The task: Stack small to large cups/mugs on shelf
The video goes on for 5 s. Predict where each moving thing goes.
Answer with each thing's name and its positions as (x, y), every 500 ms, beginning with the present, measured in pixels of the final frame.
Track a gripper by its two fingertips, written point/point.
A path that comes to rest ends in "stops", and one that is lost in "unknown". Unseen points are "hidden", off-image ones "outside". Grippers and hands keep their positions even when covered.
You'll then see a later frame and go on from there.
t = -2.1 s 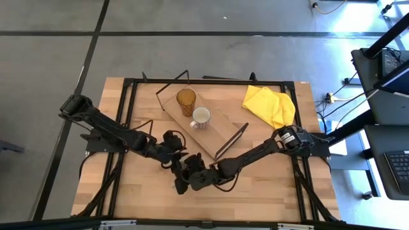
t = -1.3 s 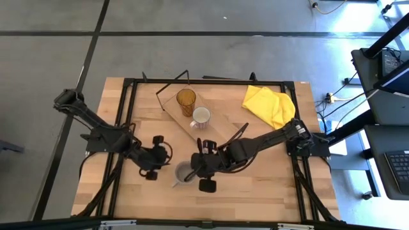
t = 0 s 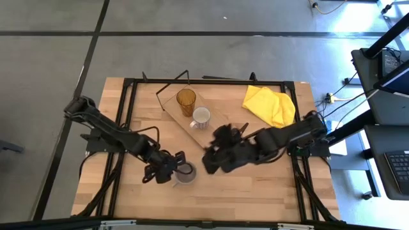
large gray mug: (185, 174) (185, 174) (190, 170) (190, 165) (200, 145) (206, 138) (208, 136) (211, 135) (212, 134) stops
robot's left gripper: (177, 171)/(174, 173) (177, 175)/(173, 176) (184, 174)/(181, 174) (184, 167)/(184, 167) (194, 149)/(193, 149) (199, 140)/(198, 140) (201, 140)/(200, 140) (204, 141)/(204, 141) (206, 137)/(206, 137) stops
robot's right gripper: (204, 150)/(210, 144) (236, 119)/(242, 116) (239, 122)/(246, 119) (240, 123)/(246, 120) (251, 114)/(255, 113) (248, 123)/(248, 123) (245, 127)/(245, 127) (235, 123)/(235, 123) stops

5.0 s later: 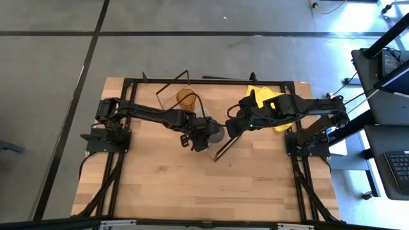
robot's left gripper: (208, 138)/(207, 139) (208, 138)/(207, 139) (210, 138)/(208, 139) (209, 137)/(208, 137) (210, 136)/(208, 138) (210, 133)/(207, 136) (215, 128)/(212, 131) (204, 133)/(204, 137) (197, 144)/(200, 148) (202, 143)/(205, 146) (206, 139)/(209, 141)
robot's right gripper: (235, 124)/(236, 123) (235, 124)/(236, 123) (236, 124)/(237, 123) (236, 123)/(237, 123) (235, 123)/(239, 121) (236, 122)/(241, 120) (237, 122)/(241, 120) (241, 110)/(241, 110) (235, 103)/(235, 103) (228, 105)/(228, 105) (225, 109)/(225, 109)

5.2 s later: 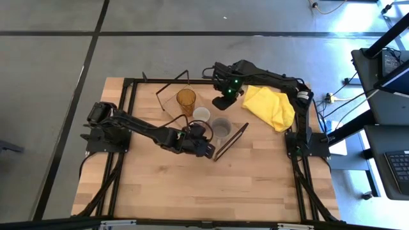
robot's left gripper: (207, 138)/(210, 140) (209, 144)/(212, 147) (210, 146)/(213, 148) (211, 152)/(213, 155) (212, 153)/(215, 156) (210, 154)/(212, 157) (213, 151)/(215, 154) (215, 146)/(218, 149) (219, 147)/(221, 150) (214, 152)/(216, 156) (215, 153)/(216, 156)
robot's right gripper: (223, 110)/(223, 110) (224, 121)/(224, 121) (228, 123)/(228, 123) (231, 113)/(231, 113) (233, 117)/(233, 117) (234, 121)/(234, 121) (233, 124)/(233, 124) stops

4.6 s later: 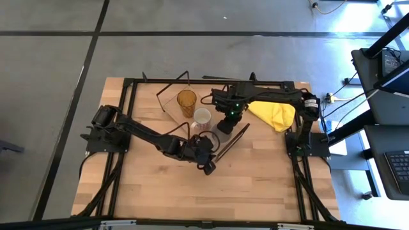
robot's left gripper: (214, 152)/(215, 156) (215, 153)/(217, 156) (207, 148)/(208, 152) (198, 154)/(200, 158) (206, 155)/(208, 158) (208, 152)/(210, 155) (209, 150)/(211, 153) (210, 148)/(211, 151) (207, 151)/(209, 154) (210, 150)/(212, 153) (211, 150)/(213, 153)
robot's right gripper: (230, 127)/(230, 127) (231, 124)/(231, 124) (225, 110)/(225, 108) (224, 79)/(225, 78) (234, 81)/(235, 79) stops

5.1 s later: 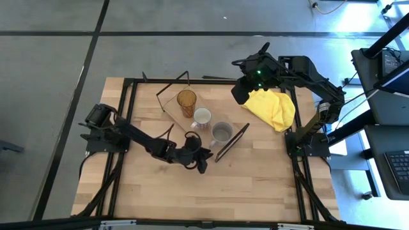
robot's left gripper: (211, 151)/(213, 154) (211, 149)/(213, 152) (210, 149)/(212, 152) (210, 149)/(211, 152) (173, 123)/(170, 127) (151, 144)/(147, 149) (139, 114)/(137, 119) (152, 106)/(152, 109) (159, 118)/(158, 121) (162, 130)/(161, 133) (163, 130)/(162, 134)
robot's right gripper: (236, 82)/(237, 81) (237, 81)/(239, 80) (238, 82)/(240, 81) (225, 83)/(226, 82) (231, 101)/(230, 99) (247, 141)/(245, 139) (266, 107)/(264, 105) (237, 98)/(236, 96) (249, 109)/(249, 107) (256, 128)/(255, 126) (258, 138)/(257, 136)

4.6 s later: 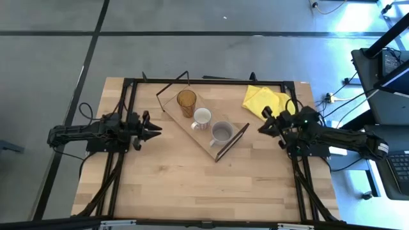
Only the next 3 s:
robot's right gripper: (258, 130)/(257, 128) (257, 138)/(256, 137) stops

